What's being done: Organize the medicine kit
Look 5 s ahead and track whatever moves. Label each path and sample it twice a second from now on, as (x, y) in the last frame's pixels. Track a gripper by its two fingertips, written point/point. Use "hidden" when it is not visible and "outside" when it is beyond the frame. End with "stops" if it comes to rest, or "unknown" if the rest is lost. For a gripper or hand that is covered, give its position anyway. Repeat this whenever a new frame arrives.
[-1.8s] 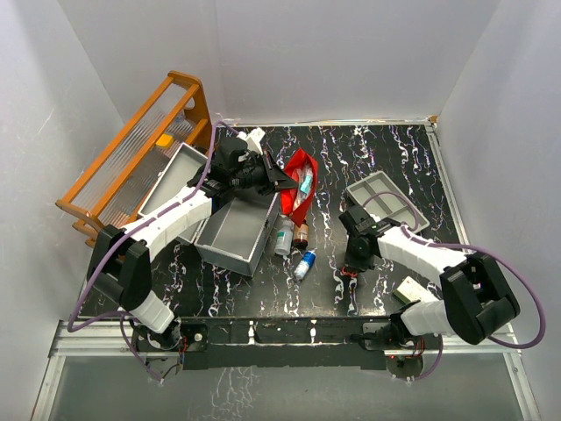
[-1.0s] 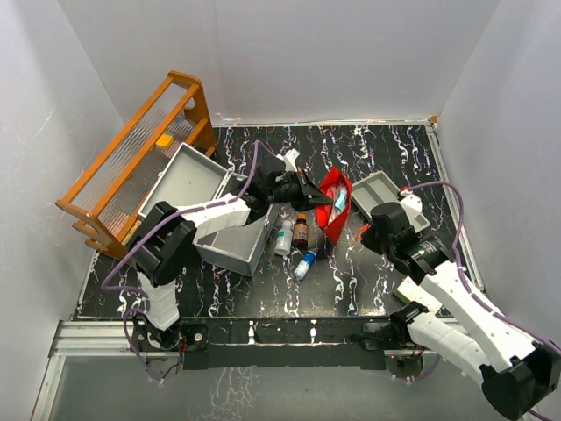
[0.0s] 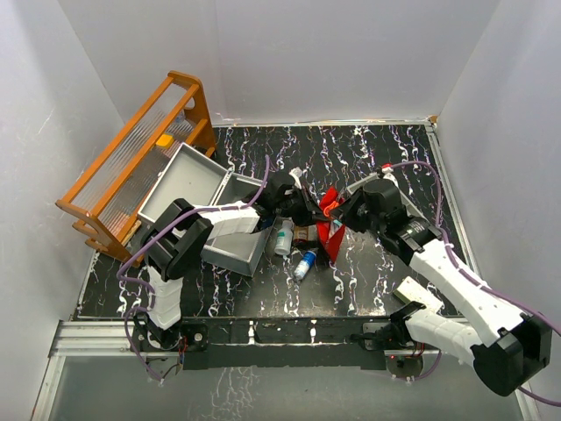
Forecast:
small orange-handled scissors: (333, 209) (328, 216) (330, 223) (333, 227) (334, 226) (332, 227) (334, 229) (336, 228) (337, 230) (334, 232) (331, 231)
robot's right gripper: (332, 211)/(333, 213) (327, 219)/(328, 220) (330, 227)/(332, 228) (337, 232)/(340, 234) (340, 227)/(345, 229) (331, 223)/(337, 225) (336, 229)/(338, 229) (342, 216)/(350, 218) (350, 226)/(358, 230) (342, 229)/(344, 230) (340, 226)/(341, 227)

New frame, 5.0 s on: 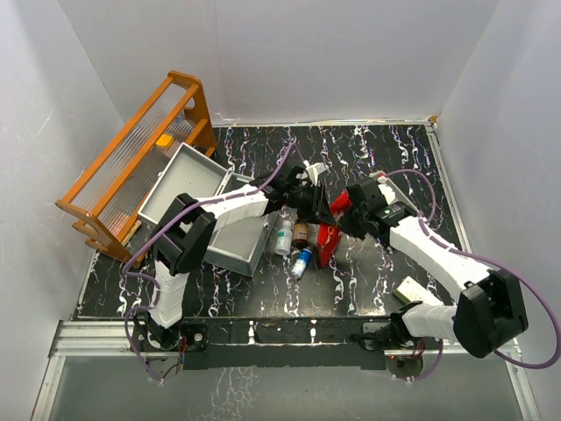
red first aid pouch: (332, 229) (331, 228) (329, 229) (327, 231) (327, 232) (326, 232) (326, 232) (327, 228) (321, 222) (313, 216) (311, 213)
robot's left gripper: (332, 225)/(336, 224) (321, 218)/(333, 219) (305, 226)/(318, 228) (302, 235)/(311, 233) (306, 231)/(314, 227) (304, 234)/(311, 230) (306, 232)/(311, 229) (310, 230)/(311, 230) (312, 230)/(313, 230) (307, 213)/(308, 213) (308, 205)/(309, 205)
robot's right gripper: (340, 226)/(341, 227) (342, 223)/(343, 225) (341, 222)/(342, 223) (339, 224)/(340, 226) (338, 222)/(339, 224) (338, 223)/(339, 225) (337, 223)/(338, 224) (336, 222)/(337, 223) (324, 211)/(328, 215) (323, 210)/(334, 212) (309, 223)/(319, 221)

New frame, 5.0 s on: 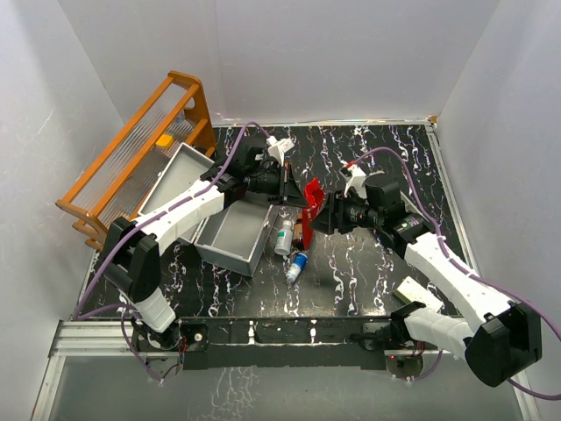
robot's left gripper: (308, 205)/(309, 205) (307, 207)/(308, 207) (308, 207)/(308, 207) (306, 208)/(306, 208) (304, 211)/(305, 211) (302, 214)/(302, 214) (300, 215)/(301, 215) (302, 217)/(302, 217) (302, 217)/(303, 217) (305, 215)/(305, 215) (303, 222)/(304, 222)
robot's right gripper: (309, 224)/(319, 222) (305, 218)/(313, 216) (303, 220)/(309, 219) (305, 220)/(307, 220) (305, 221)/(306, 221) (305, 224)/(306, 224) (305, 222)/(306, 223) (309, 222)/(309, 223) (312, 218)/(312, 220) (316, 210)/(317, 211) (326, 199)/(328, 199)

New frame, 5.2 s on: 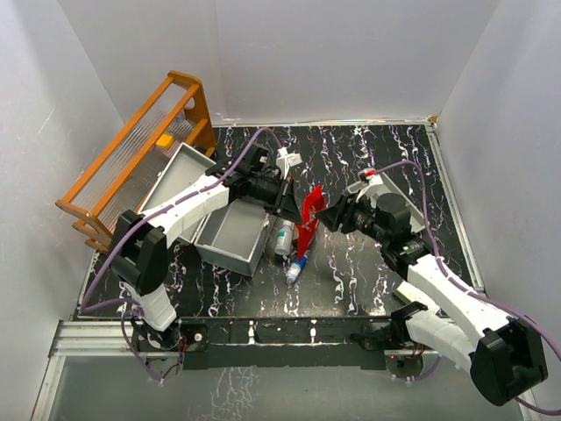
red first aid pouch: (309, 221) (312, 219) (312, 219) (312, 219) (313, 220) (317, 224) (320, 228) (319, 227) (319, 228) (320, 228) (312, 205)
robot's left gripper: (302, 222)/(303, 222) (302, 220)/(303, 220) (302, 222)/(303, 222) (302, 222)/(302, 223) (301, 222)/(302, 223) (301, 222)/(301, 222) (299, 224)/(300, 225) (298, 226)/(299, 226) (298, 226)/(299, 226) (300, 223)/(301, 223) (310, 202)/(310, 202)
robot's right gripper: (317, 213)/(326, 210) (303, 234)/(314, 230) (299, 233)/(306, 229) (302, 229)/(303, 229) (309, 223)/(310, 223) (324, 214)/(325, 214) (342, 211)/(343, 212) (344, 208)/(345, 209) (343, 209)/(345, 209) (346, 208)/(349, 208) (341, 195)/(360, 202)

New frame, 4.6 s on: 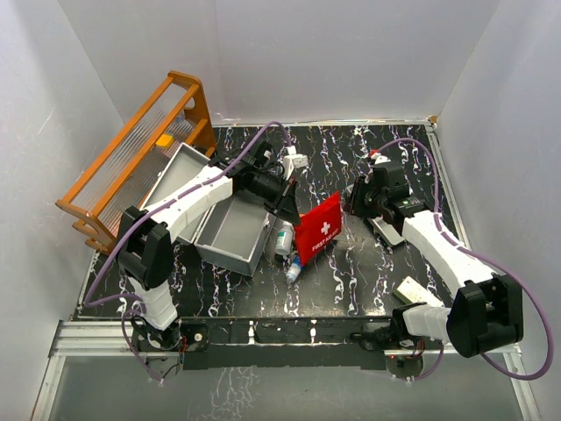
red first aid pouch: (319, 228) (310, 200) (301, 171) (289, 169) (275, 176) (258, 184) (243, 192) (245, 196) (240, 203) (238, 228) (242, 226)
robot's left gripper: (300, 223)/(301, 223) (310, 197)/(311, 197) (302, 150)/(303, 150) (273, 150)/(274, 149) (264, 158)/(265, 157) (245, 171)/(254, 161) (167, 152)/(187, 140) (158, 149)/(180, 136) (163, 148)/(186, 137) (173, 148)/(196, 138) (204, 154)/(233, 153)
robot's right gripper: (345, 207)/(352, 209) (341, 195)/(359, 204) (335, 182)/(348, 195) (313, 184)/(334, 172) (288, 185)/(292, 180) (275, 192)/(276, 190) (259, 198)/(260, 196) (262, 202)/(263, 200) (257, 209)/(259, 206) (243, 222)/(254, 208) (291, 210)/(310, 206)

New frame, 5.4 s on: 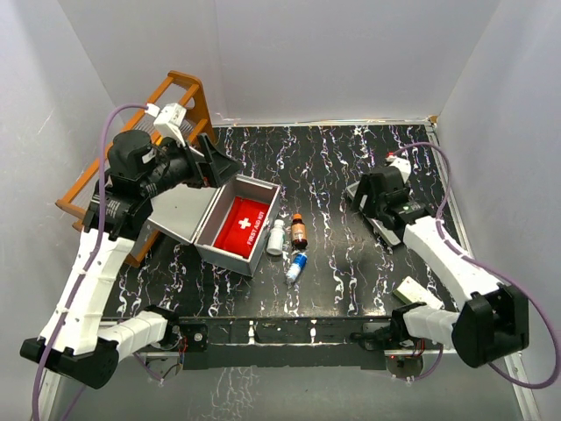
grey divided tray: (387, 207) (387, 209) (363, 221) (357, 222) stops
brown medicine bottle: (299, 231) (299, 231) (299, 231) (299, 231) (300, 230) (307, 222) (318, 211) (333, 208) (345, 207) (344, 215) (342, 217)
robot's left gripper: (218, 163)/(243, 164) (227, 171)/(250, 172) (227, 169)/(251, 170) (225, 171)/(249, 172) (225, 174)/(249, 174) (224, 175)/(249, 175) (228, 176)/(250, 183) (224, 171)/(245, 183) (226, 165)/(248, 176) (225, 162)/(248, 171) (224, 164)/(248, 172)
robot's right gripper: (356, 204)/(382, 211) (351, 203)/(373, 208) (323, 213)/(342, 220) (308, 212)/(328, 217) (295, 231)/(313, 232) (298, 231)/(309, 231) (324, 200)/(336, 201) (340, 208)/(353, 206) (340, 212)/(352, 210) (337, 218)/(352, 215) (336, 212)/(354, 211)

